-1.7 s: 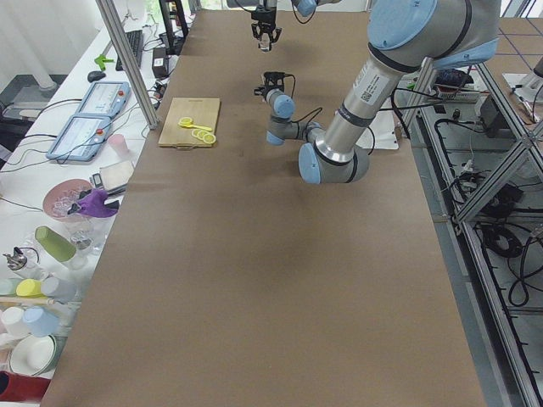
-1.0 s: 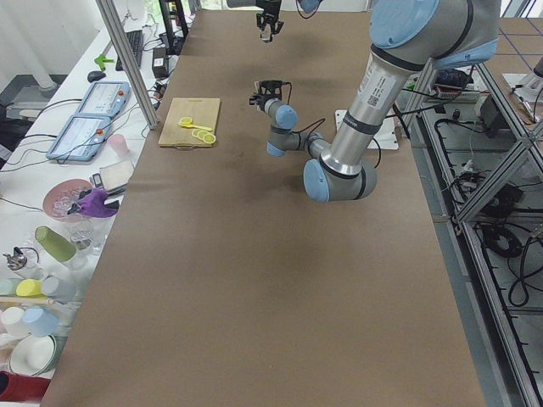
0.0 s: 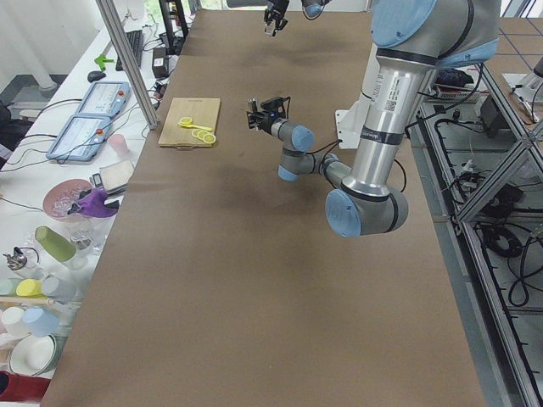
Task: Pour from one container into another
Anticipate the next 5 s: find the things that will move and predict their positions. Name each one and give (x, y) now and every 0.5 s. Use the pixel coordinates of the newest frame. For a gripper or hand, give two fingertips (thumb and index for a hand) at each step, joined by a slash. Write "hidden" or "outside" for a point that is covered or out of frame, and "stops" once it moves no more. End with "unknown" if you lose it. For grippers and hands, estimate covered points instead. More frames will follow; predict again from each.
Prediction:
steel jigger: (255, 113) (254, 128) (253, 143) (252, 150) (250, 156) (249, 163) (248, 168) (245, 173) (239, 179) (232, 184) (228, 190)
robot's left gripper: (248, 113)/(252, 112) (245, 129)/(248, 127) (245, 145)/(248, 142) (245, 158)/(247, 155) (243, 163)/(245, 161) (239, 168)/(240, 165) (238, 173)/(239, 170) (236, 179)/(236, 176) (229, 187)/(229, 184) (223, 193)/(222, 190) (218, 198)/(217, 194)

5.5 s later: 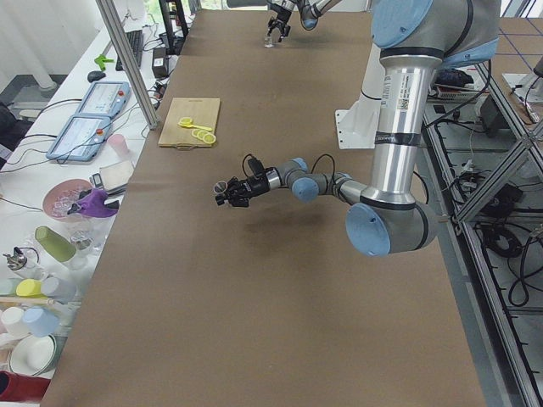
steel jigger: (225, 195) (225, 200) (226, 205) (226, 208) (227, 211) (228, 213) stops
robot's left gripper: (217, 203)/(216, 199) (219, 208)/(217, 204) (219, 213)/(217, 210) (219, 217)/(217, 213) (219, 219)/(216, 215) (220, 219)/(216, 213) (220, 219)/(216, 211) (224, 221)/(216, 207) (226, 218)/(217, 201) (227, 215)/(218, 198) (229, 211)/(221, 194)
robot's right gripper: (279, 45)/(269, 39) (283, 40)/(273, 35) (286, 35)/(277, 32) (288, 34)/(281, 31) (288, 34)/(283, 31) (291, 34)/(287, 31) (288, 34)/(286, 30) (285, 34)/(283, 29) (286, 33)/(282, 27) (287, 25)/(283, 19) (289, 11)/(285, 4)

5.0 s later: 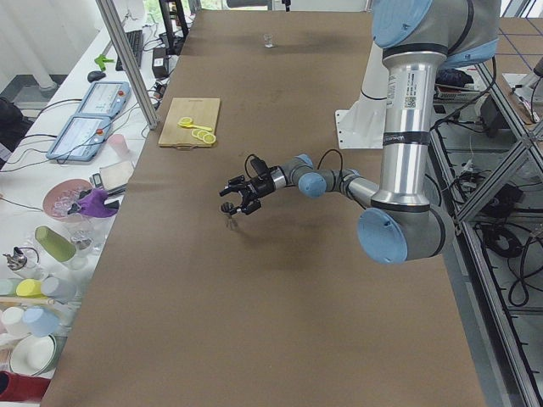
reacher stick with green handle: (115, 37) (115, 37) (115, 37) (115, 37) (115, 37) (115, 37) (115, 37) (112, 37) (110, 37) (104, 37) (87, 34)
person's hand: outside outside outside outside outside outside (83, 71)/(89, 63) (81, 69)/(87, 61) (80, 66)/(85, 60) (75, 63)/(80, 59) (55, 59)/(63, 58)
robot's left gripper: (229, 212)/(221, 195) (231, 193)/(225, 180) (233, 172)/(232, 164) (238, 153)/(247, 148) (224, 139)/(240, 134) (201, 157)/(222, 150) (192, 208)/(213, 192) (232, 273)/(247, 247) (278, 306)/(286, 276) (286, 308)/(291, 277) (283, 304)/(288, 273)
robot's right gripper: (288, 12)/(284, 5) outside outside outside (282, 6)/outside (280, 8)/(279, 0) (277, 8)/outside (274, 8)/(272, 0) stops

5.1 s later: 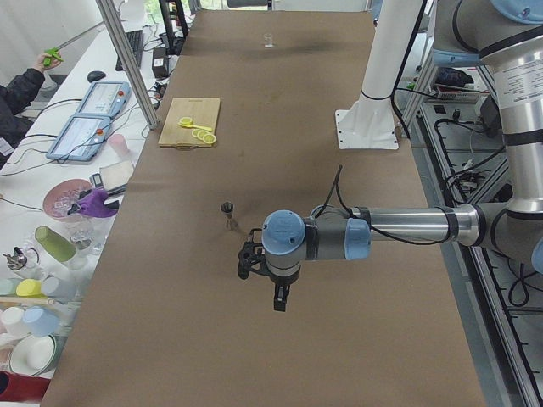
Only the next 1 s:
reacher stick with green handle: (83, 34) (45, 32) (19, 31)
person's hand: (51, 58)/(60, 58) (39, 62)/(49, 60) (31, 64)/(42, 62)

